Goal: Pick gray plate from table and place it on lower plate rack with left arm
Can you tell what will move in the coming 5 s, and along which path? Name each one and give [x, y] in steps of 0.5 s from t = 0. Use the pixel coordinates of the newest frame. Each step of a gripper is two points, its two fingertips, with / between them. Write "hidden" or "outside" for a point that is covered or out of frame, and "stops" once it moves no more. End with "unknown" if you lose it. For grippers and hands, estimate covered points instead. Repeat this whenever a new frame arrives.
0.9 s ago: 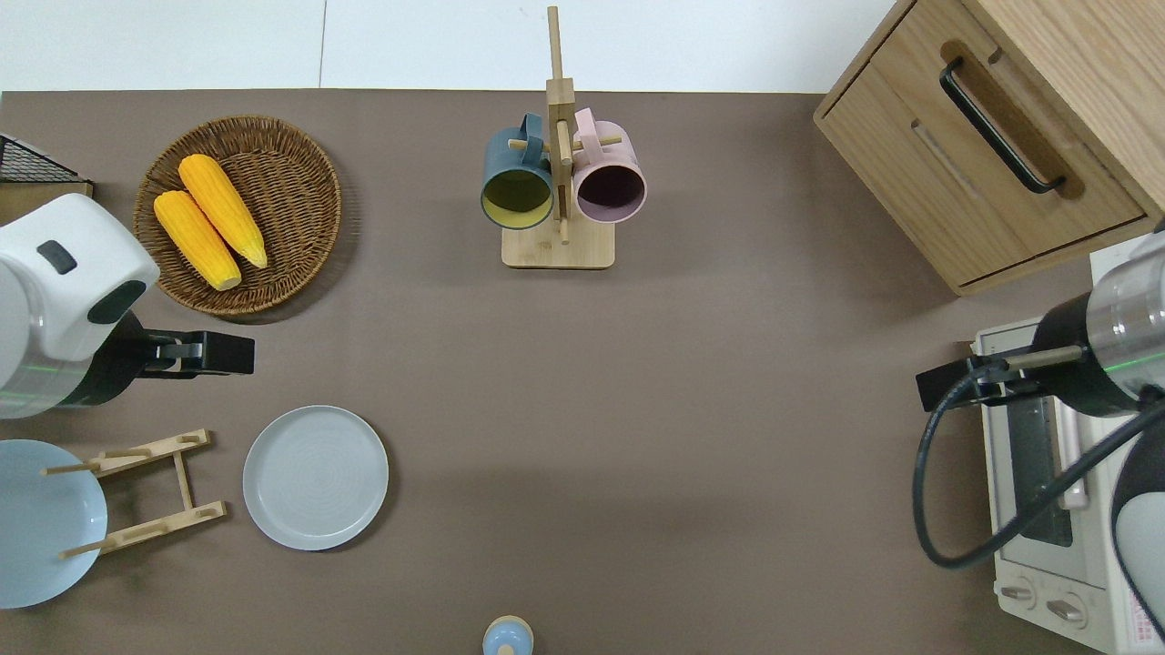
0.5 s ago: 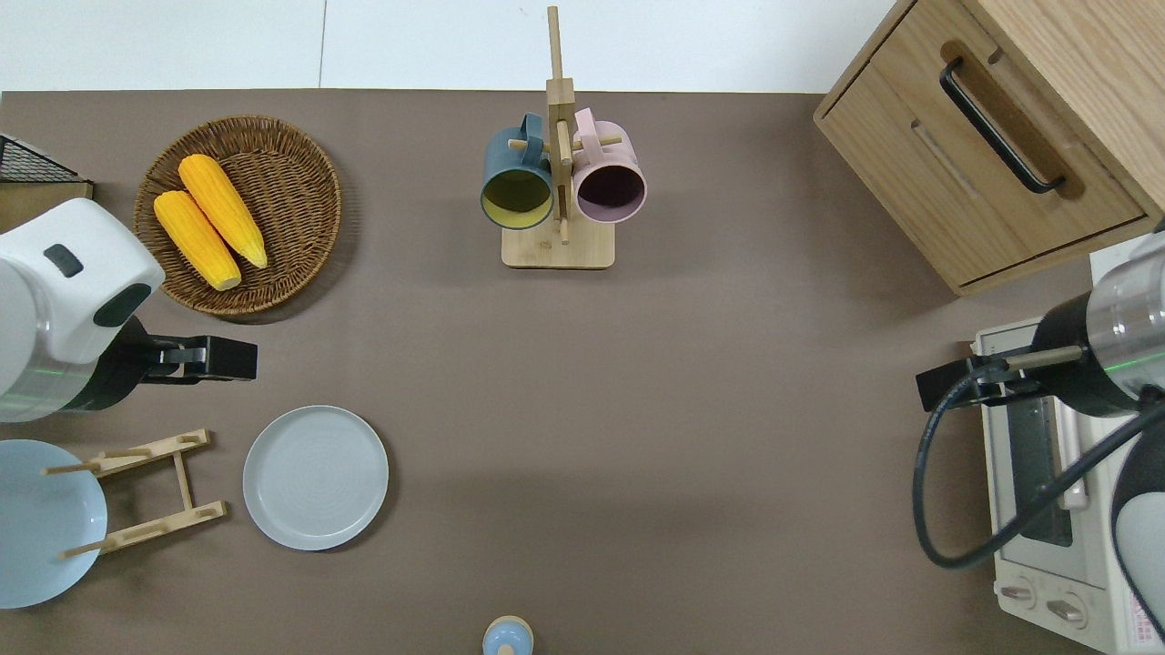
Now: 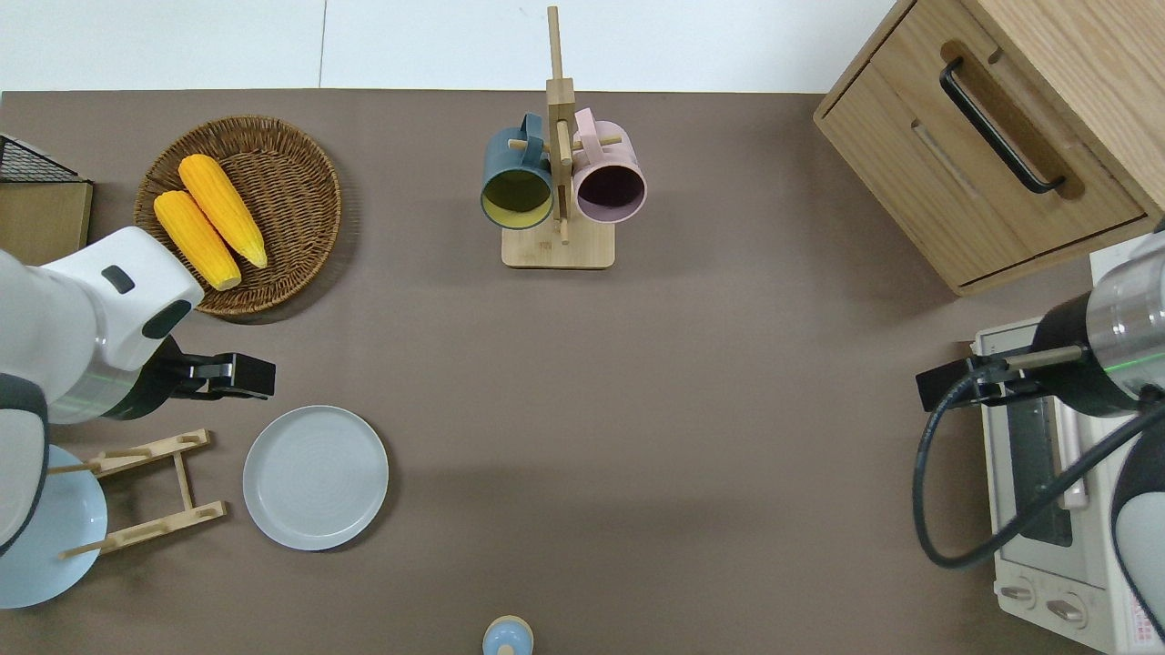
gray plate: [315, 477] [315, 477] [315, 477] [315, 477] [315, 477] [302, 457] [284, 429] [175, 461] [103, 477] [92, 496] [107, 500]
robot's left gripper: [261, 391]/[165, 395] [246, 419]/[164, 420] [269, 450]/[197, 449] [283, 461]/[215, 461] [270, 467]/[240, 466] [252, 460]/[246, 460] [207, 434]/[206, 434] [89, 465]/[87, 465] [6, 488]/[4, 489] outside [27, 503]/[24, 503]

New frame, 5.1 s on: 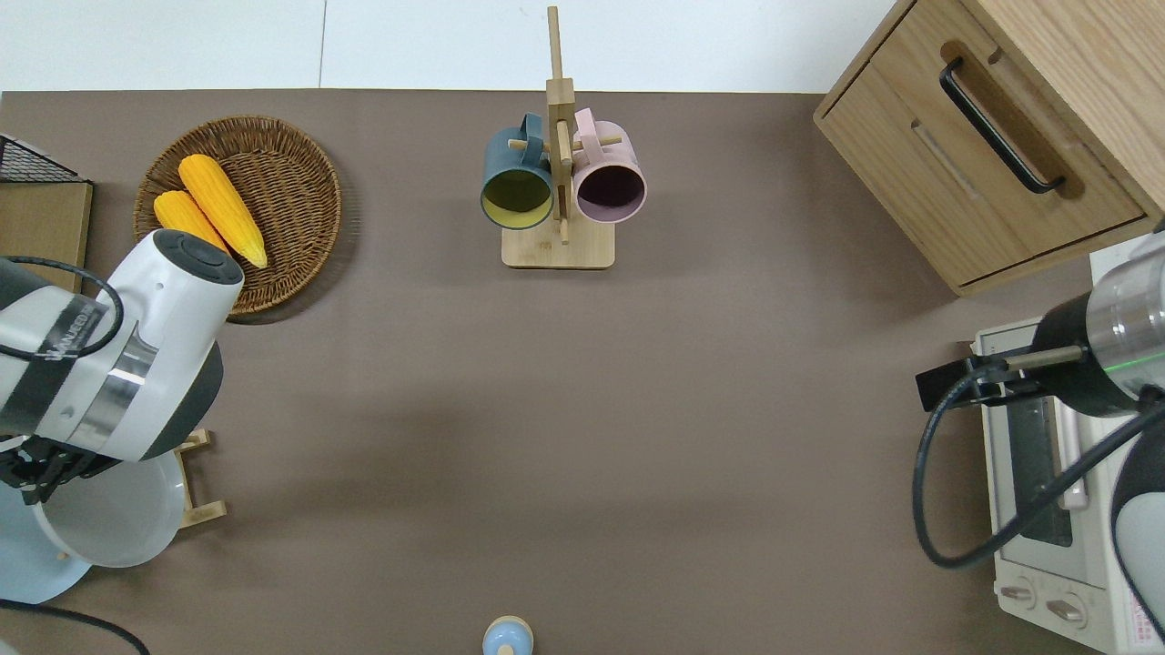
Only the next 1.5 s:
robot's left gripper: [32, 501]/[30, 502] [87, 482]/[36, 490] [191, 423]/[98, 444] [271, 372]/[176, 396]

